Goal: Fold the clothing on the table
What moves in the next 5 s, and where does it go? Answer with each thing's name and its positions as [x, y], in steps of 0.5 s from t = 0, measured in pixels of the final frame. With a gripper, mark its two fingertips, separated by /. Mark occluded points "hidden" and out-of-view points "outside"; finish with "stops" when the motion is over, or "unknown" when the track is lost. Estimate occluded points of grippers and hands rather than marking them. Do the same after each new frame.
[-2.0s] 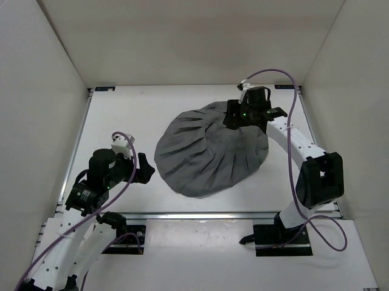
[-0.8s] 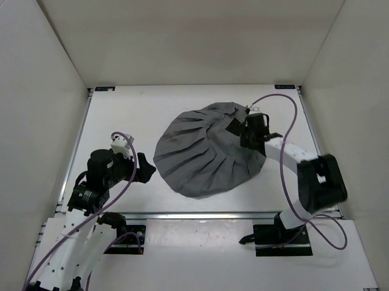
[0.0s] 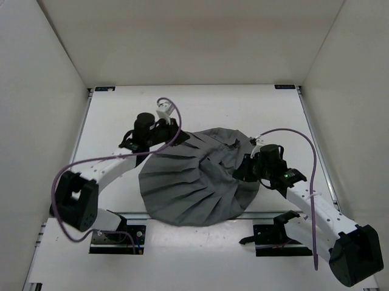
grey pleated skirt: [198, 177] [199, 177] [199, 178] [199, 178] [199, 178] [201, 176] [212, 155] [210, 131] [215, 165] [213, 170] [213, 172]
robot's left gripper: [189, 136]/[190, 136] [214, 136]/[222, 144] [226, 138]/[233, 152] [230, 132]/[237, 141] [227, 136]/[234, 144] [226, 137]/[226, 137] [181, 91]/[181, 91] [144, 95]/[144, 95] [160, 119]/[160, 119] [163, 123]/[172, 122] [171, 126]/[180, 125]
robot's right gripper: [233, 175]/[233, 175] [238, 177]/[238, 177] [237, 178]/[237, 178] [236, 178]/[236, 178] [236, 178]/[236, 178] [237, 177]/[237, 177] [250, 131]/[250, 131] [259, 111]/[259, 111] [243, 115]/[243, 115] [229, 130]/[234, 131] [229, 121]/[237, 121]

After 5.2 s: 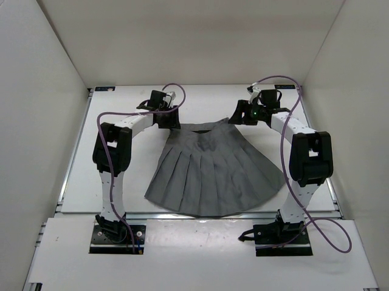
grey pleated skirt: [213, 172] [213, 172] [213, 172] [213, 172] [213, 172] [214, 172] [214, 171] [213, 169] [213, 169] [213, 169] [213, 163]
robot's left gripper: [171, 127]/[180, 127] [163, 121]/[174, 120] [167, 124]/[178, 124] [173, 125]/[173, 125] [173, 127]/[173, 127] [166, 129]/[166, 129] [161, 126]/[161, 126] [158, 127]/[168, 124] [165, 129]/[175, 127] [159, 132]/[170, 129] [162, 132]/[173, 129]
robot's right gripper: [230, 121]/[238, 122] [229, 123]/[236, 124] [229, 124]/[237, 124] [229, 122]/[237, 122] [227, 121]/[233, 121] [231, 124]/[231, 124] [240, 121]/[240, 121] [233, 120]/[233, 120] [231, 120]/[231, 120] stops

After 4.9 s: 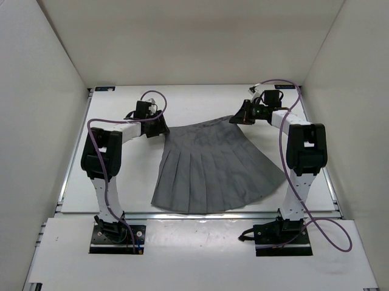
grey pleated skirt: [213, 169] [210, 144] [206, 120] [203, 117] [199, 130] [198, 136] [198, 141] [199, 149] [204, 132] [206, 128] [207, 127]
robot's left gripper: [159, 134]/[170, 130] [174, 129]/[174, 129] [159, 100]/[159, 100] [137, 87]/[137, 87] [148, 88]/[148, 88] [145, 83]/[145, 83] [159, 158]/[159, 158] [150, 156]/[150, 156] [158, 114]/[158, 114] [154, 114]/[161, 110] [149, 138]/[159, 133]
robot's right gripper: [230, 121]/[230, 121] [229, 121]/[229, 121] [237, 104]/[237, 104] [253, 96]/[253, 96] [234, 91]/[234, 91] [239, 82]/[239, 82] [224, 161]/[224, 161] [236, 156]/[236, 156] [235, 111]/[235, 111] [233, 104]/[240, 106] [250, 121]/[259, 126]

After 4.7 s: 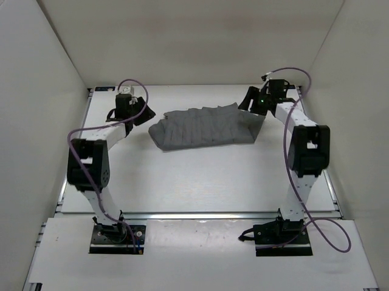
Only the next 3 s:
grey pleated skirt: [207, 127] [207, 127] [206, 127] [202, 130] [193, 135] [188, 138] [184, 141]
robot's left gripper: [147, 118]/[155, 113] [153, 152]/[162, 145] [164, 147]/[168, 144] [171, 148]/[171, 148] [173, 155]/[173, 155] [171, 157]/[171, 157] [168, 163]/[173, 160]
robot's right gripper: [240, 107]/[250, 110] [249, 139]/[259, 148] [244, 133]/[252, 142] [253, 134]/[253, 134] [184, 117]/[184, 117] [176, 156]/[176, 156] [169, 149]/[171, 149]

